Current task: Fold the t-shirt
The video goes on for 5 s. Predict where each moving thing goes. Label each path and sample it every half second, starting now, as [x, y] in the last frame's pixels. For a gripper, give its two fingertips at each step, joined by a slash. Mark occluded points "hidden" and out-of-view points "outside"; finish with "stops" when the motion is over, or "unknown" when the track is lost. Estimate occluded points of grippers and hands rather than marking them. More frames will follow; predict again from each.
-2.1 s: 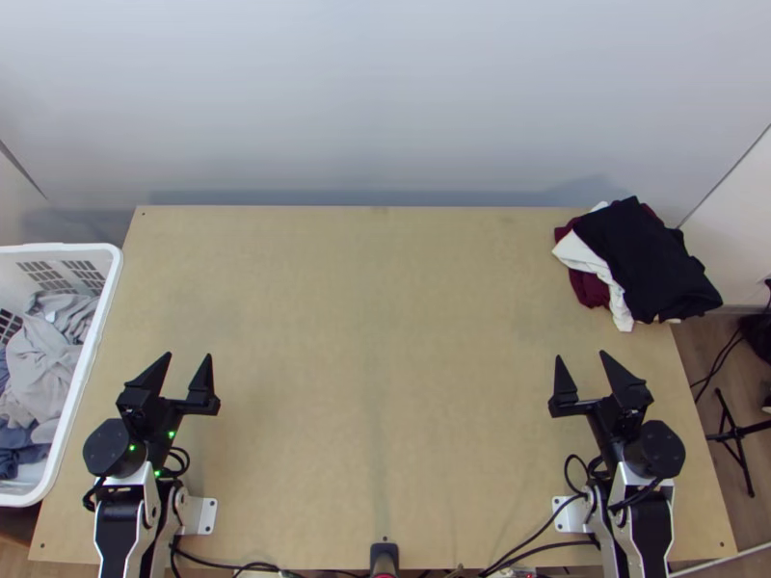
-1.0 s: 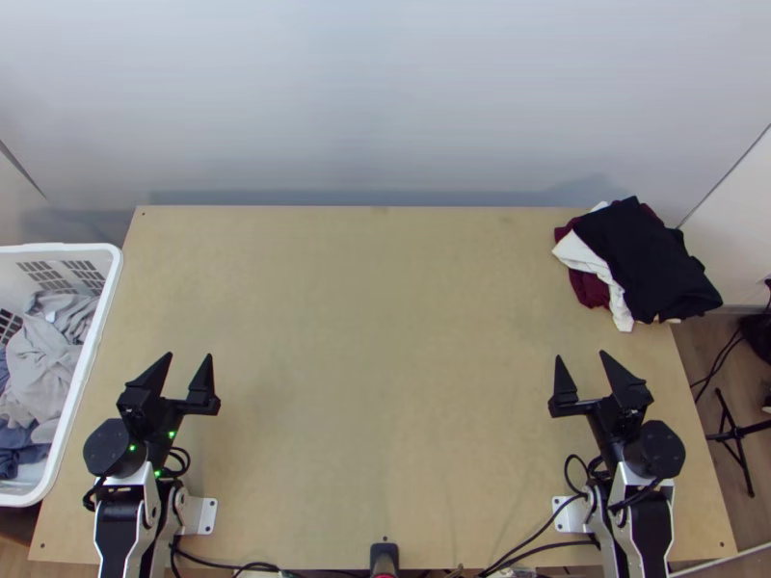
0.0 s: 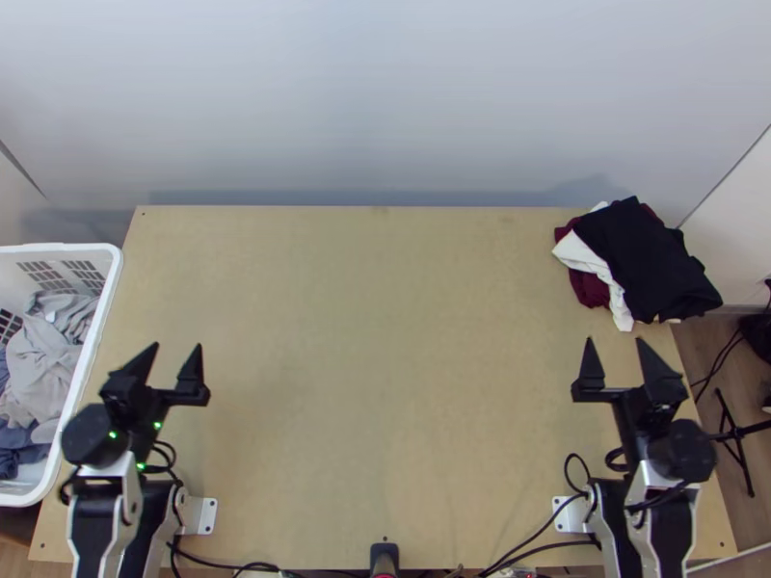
light grey t-shirt: [43, 358] [43, 358] [43, 358] [43, 358] [43, 358] [43, 358] [43, 358] [44, 357] [45, 354] [48, 339] [58, 274]
robot's left gripper: [164, 343]/[208, 347] [116, 300]/[169, 301] [126, 226]/[178, 225] [145, 227]/[192, 223] [49, 240]/[98, 228] outside/[35, 262] [5, 317]/[45, 299] [28, 337]/[66, 320] [65, 334]/[70, 331] [23, 289]/[25, 289] [8, 202]/[9, 202]
robot's right gripper: [587, 336]/[639, 337] [615, 274]/[675, 274] [578, 197]/[635, 193] [524, 193]/[571, 187] [495, 209]/[540, 200] [479, 233]/[522, 223] [472, 245]/[514, 233] [469, 250]/[511, 238] [474, 253]/[517, 241] [476, 259]/[519, 247] [480, 263]/[523, 251]

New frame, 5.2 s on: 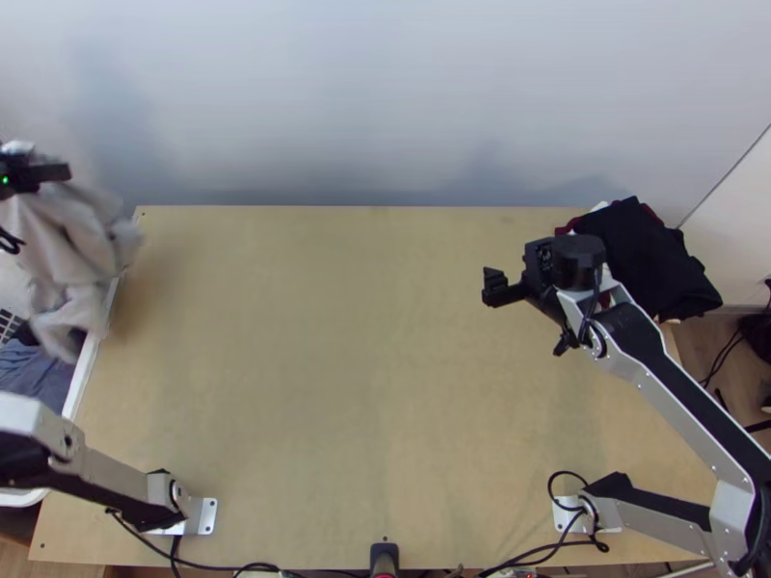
light grey t-shirt: [63, 248] [190, 243] [304, 265] [392, 288] [434, 300] [416, 298] [406, 296] [406, 296] [406, 296] [406, 295] [416, 286]
robot's left gripper: [24, 166]/[25, 165] [137, 142]/[139, 142] [296, 184]/[298, 185] [439, 217]/[440, 218] [425, 201]/[426, 202] [324, 199]/[363, 212] [278, 235]/[321, 247] [245, 261]/[291, 271] [218, 274]/[265, 282] [210, 278]/[258, 285] [223, 296]/[268, 307]
robot's right gripper: [483, 267]/[526, 255] [491, 278]/[534, 267] [505, 281]/[547, 274] [527, 297]/[570, 294] [537, 308]/[579, 306] [521, 316]/[565, 310] [478, 357]/[517, 339] [434, 397]/[466, 376] [409, 396]/[432, 383] [420, 371]/[420, 371] [436, 275]/[437, 275]

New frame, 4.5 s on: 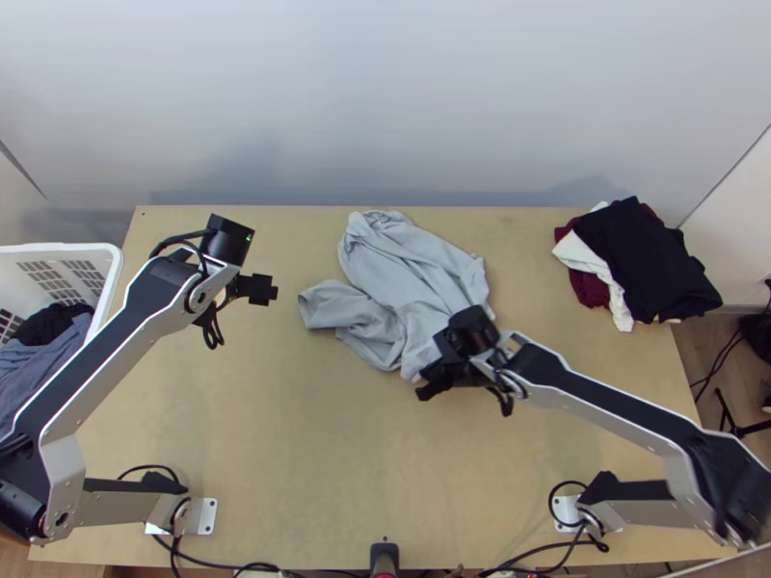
light grey t-shirt: [406, 295] [416, 286] [426, 277] [436, 269] [438, 269] [440, 267] [426, 270] [400, 277] [362, 263] [368, 303] [370, 289]
robot's left gripper: [210, 278]/[258, 285] [223, 296]/[268, 307] [260, 319]/[298, 342] [313, 309]/[348, 333] [372, 304]/[401, 332] [365, 283]/[381, 295] [353, 257]/[353, 258] [280, 225]/[280, 226] [165, 139]/[167, 139] [243, 150]/[244, 151] [288, 148]/[288, 148]
robot's right gripper: [420, 371]/[420, 371] [436, 275]/[437, 275] [487, 158]/[487, 158] [510, 143]/[510, 143] [519, 148]/[519, 148] [527, 153]/[527, 153] [549, 155]/[549, 155] [604, 152]/[604, 152] [659, 142]/[659, 142] [562, 198]/[562, 198] [518, 198]/[518, 198]

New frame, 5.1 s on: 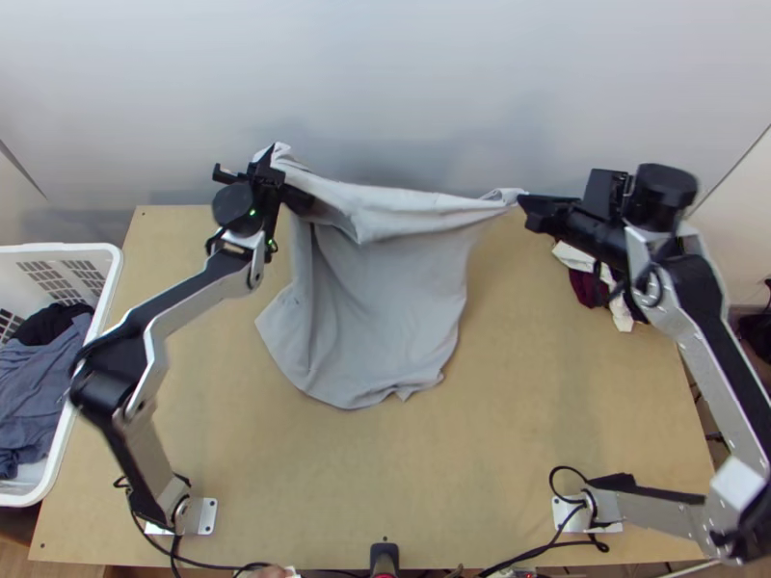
light grey t-shirt: [370, 283] [368, 280] [367, 297] [366, 306] [364, 313] [362, 319] [361, 320] [361, 320] [361, 320] [360, 317] [373, 292]
robot's left gripper: [284, 144]/[284, 144] [255, 138]/[295, 149] [231, 176]/[274, 201] [274, 266]/[298, 298] [284, 273]/[310, 284] [330, 360]/[353, 394] [400, 375]/[418, 416] [421, 371]/[434, 411] [409, 367]/[418, 402] [408, 341]/[410, 344] [367, 258]/[370, 261]
robot's right gripper: [519, 193]/[519, 193] [522, 186]/[523, 186] [519, 212]/[519, 212] [513, 246]/[513, 246] [515, 263]/[515, 263] [521, 281]/[521, 281] [524, 292]/[524, 292] [528, 288]/[528, 288] [526, 283]/[527, 283] [526, 280]/[526, 280] [547, 258]/[547, 258]

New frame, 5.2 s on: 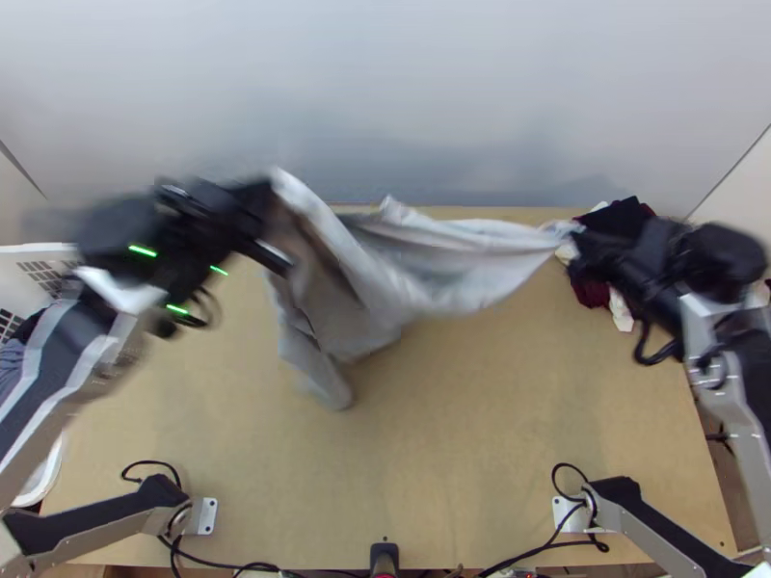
light grey t-shirt: [383, 277] [416, 298] [450, 320] [470, 334] [469, 336] [469, 338] [469, 338] [454, 314] [435, 283] [417, 253] [396, 203]
robot's left gripper: [279, 174]/[284, 177] [165, 227]/[214, 247] [237, 308]/[274, 334] [319, 297]/[351, 331] [390, 270]/[422, 298] [427, 265]/[457, 290] [437, 280]/[454, 298] [437, 269]/[437, 269] [397, 204]/[397, 204] [259, 116]/[259, 116] [48, 77]/[48, 77]
robot's right gripper: [574, 227]/[574, 227] [618, 164]/[618, 164] [580, 187]/[581, 187] [572, 222]/[572, 222] [576, 240]/[576, 240] [580, 251]/[580, 251] [579, 252]/[579, 252] [577, 251]/[578, 251] [583, 243]/[583, 243] [688, 167]/[688, 167] outside

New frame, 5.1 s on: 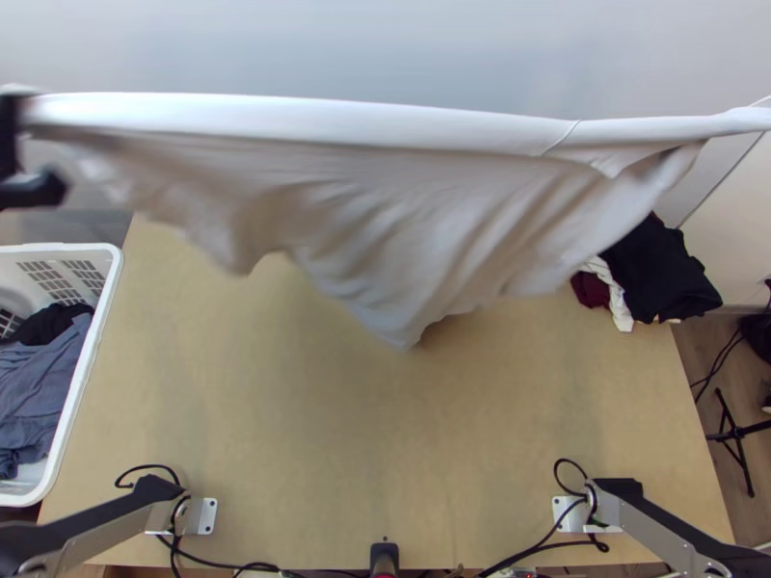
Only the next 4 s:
light grey t-shirt: [392, 193] [381, 276] [382, 334] [366, 361] [359, 358] [363, 341] [365, 329] [366, 332] [367, 344]
robot's left gripper: [11, 82]/[11, 82] outside outside [59, 248]/[59, 248] [148, 234]/[148, 234] [191, 204]/[191, 204] [209, 191]/[209, 191] [204, 220]/[204, 220] [216, 260]/[216, 260]
robot's right gripper: outside outside outside [673, 240]/[673, 240] [570, 236]/[570, 236] [547, 206]/[547, 206] [544, 186]/[544, 186] [528, 219]/[528, 219] [531, 284]/[531, 284]

